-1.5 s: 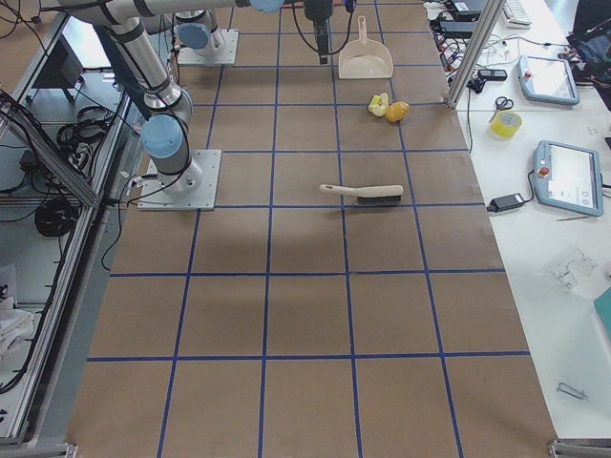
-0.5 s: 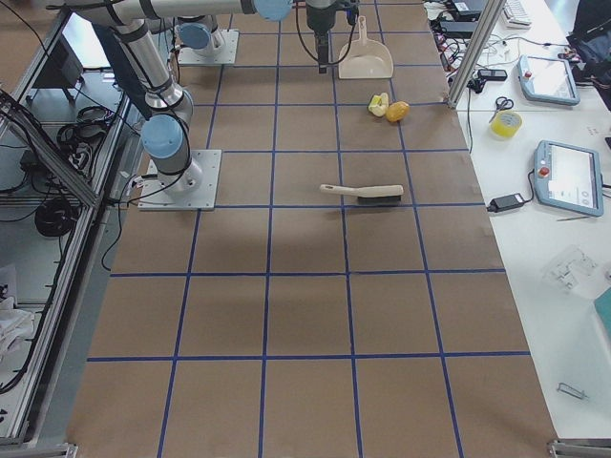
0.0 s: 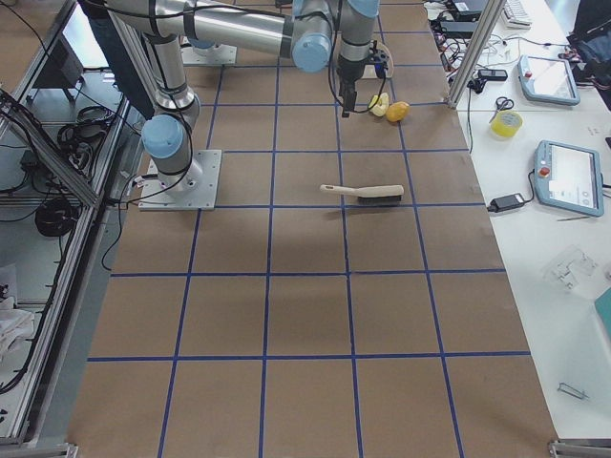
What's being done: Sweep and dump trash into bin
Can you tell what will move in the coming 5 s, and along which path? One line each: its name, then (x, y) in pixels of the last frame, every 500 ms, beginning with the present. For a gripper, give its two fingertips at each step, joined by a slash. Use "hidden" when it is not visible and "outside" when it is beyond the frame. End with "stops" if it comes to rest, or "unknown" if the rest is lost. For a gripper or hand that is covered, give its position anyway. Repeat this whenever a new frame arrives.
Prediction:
beige hand brush: (368, 194) (368, 194) (368, 194) (368, 194) (369, 193) (369, 190) (378, 174) (390, 151) (398, 133) (387, 124) (376, 116)
robot's left gripper: outside outside/(351, 4) (374, 18)/(356, 19) (371, 26)/(354, 25) (367, 30)/(350, 29) (365, 32)/(352, 31) (362, 34)/(355, 34) stops
robot's right gripper: (342, 96)/(344, 116) (348, 143)/(352, 164) (335, 173)/(339, 193) (328, 180)/(332, 198) (328, 184)/(331, 196) (329, 187)/(330, 193) (337, 180)/(338, 186) (359, 149)/(362, 154) (364, 132)/(366, 135) (352, 117)/(354, 121) (342, 112)/(343, 115)

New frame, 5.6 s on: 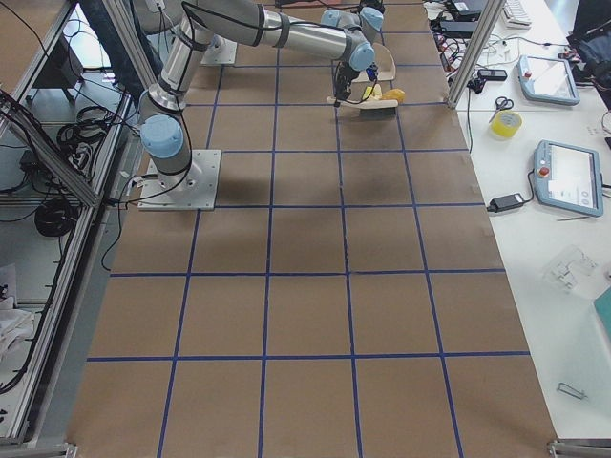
beige hand brush: (368, 105) (363, 92) (358, 79) (351, 67) (348, 57) (364, 71) (383, 87) (391, 95) (377, 84) (362, 74) (359, 72)
orange potato-shaped lump: (392, 97) (393, 91) (393, 85) (392, 82) (392, 82) (392, 82) (392, 82) (392, 81) (388, 74) (384, 67) (383, 66)
yellow sponge piece: (368, 93) (370, 82) (372, 71) (370, 59) (369, 59) hidden hidden hidden hidden (364, 59) (362, 59)
pale curved bread piece: (374, 95) (370, 85) (367, 75) (365, 69) stops
robot's right gripper: (335, 103)/(336, 106) (333, 93)/(333, 97) (329, 79)/(330, 83) (321, 63)/(322, 67) (316, 52)/(317, 56) (330, 66)/(330, 69) (356, 88)/(358, 92) (360, 96)/(362, 100) (346, 86)/(348, 90) (333, 71)/(333, 75) (324, 57)/(325, 62)

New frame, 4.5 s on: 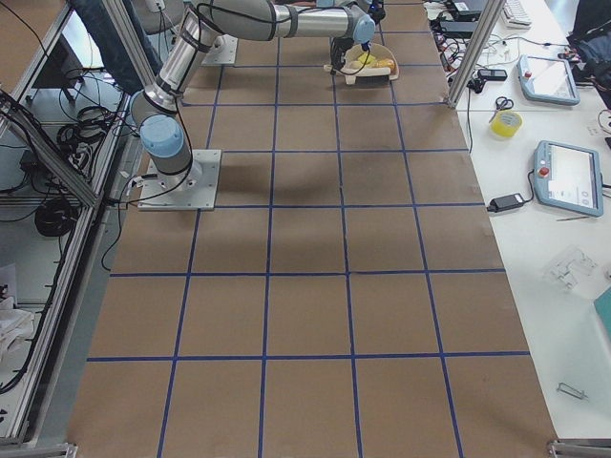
beige hand brush: (362, 73) (359, 72) (356, 71) (359, 83) (367, 106) (372, 142) (374, 166) (374, 178) (374, 190) (374, 196) (374, 196)
beige dustpan: (371, 60) (371, 60) (371, 60) (373, 59) (376, 56) (371, 39) hidden hidden hidden hidden hidden
orange potato-shaped lump: (384, 67) (383, 66) (382, 65) (383, 63) (386, 60) (383, 42) hidden hidden hidden hidden hidden
yellow sponge piece: (364, 59) (362, 59) (361, 59) hidden hidden (358, 30) hidden hidden hidden hidden hidden
pale curved bread piece: (363, 65) (362, 65) (362, 65) hidden hidden (358, 37) hidden hidden hidden hidden hidden
robot's left gripper: (363, 38)/(357, 37) (363, 38)/(357, 38) (363, 37)/(357, 37) (363, 38)/(357, 38) (366, 36)/(359, 36) (366, 23)/(360, 23) (360, 0)/(353, 0) outside outside outside outside
robot's right gripper: (332, 71)/(333, 75) (324, 57)/(324, 61) (321, 58)/(321, 62) (327, 67)/(326, 72) (331, 91)/(331, 96) (335, 131)/(335, 137) (336, 166)/(336, 173) (339, 183)/(339, 190) (336, 188)/(337, 195) stops

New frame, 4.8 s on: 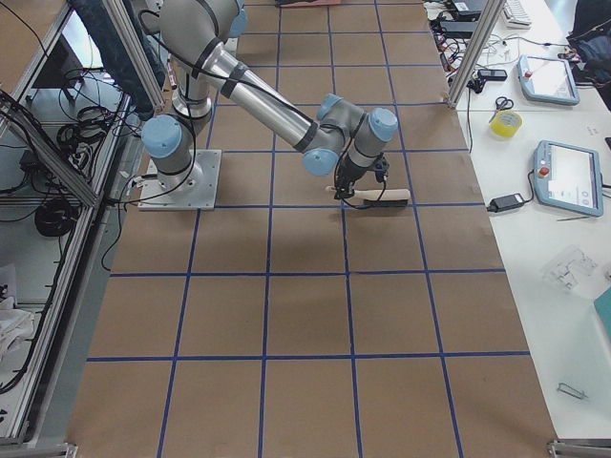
robot's right gripper: (336, 191)/(336, 198) (337, 187)/(338, 200) (343, 155)/(346, 176) (335, 110)/(339, 131) (339, 63)/(339, 83) (340, 38)/(340, 57) (332, 45)/(334, 64) (330, 42)/(332, 62) (330, 42)/(332, 61) (332, 38)/(334, 57) (331, 36)/(333, 55)

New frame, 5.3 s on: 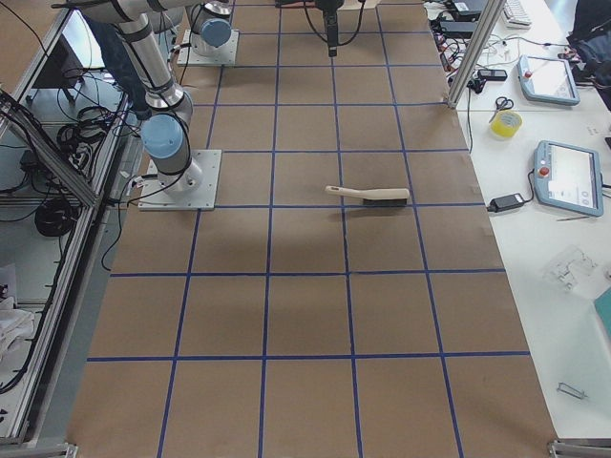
beige dustpan: (361, 1) (381, 19) (376, 32) (369, 44) (364, 51) (360, 54) stops
robot's left gripper: outside outside (385, 22)/(378, 23) (370, 28)/(364, 27) (367, 29)/(361, 27) (365, 32)/(358, 30) (373, 29)/(359, 28) (377, 22)/(361, 23) (363, 5)/(349, 7) outside outside

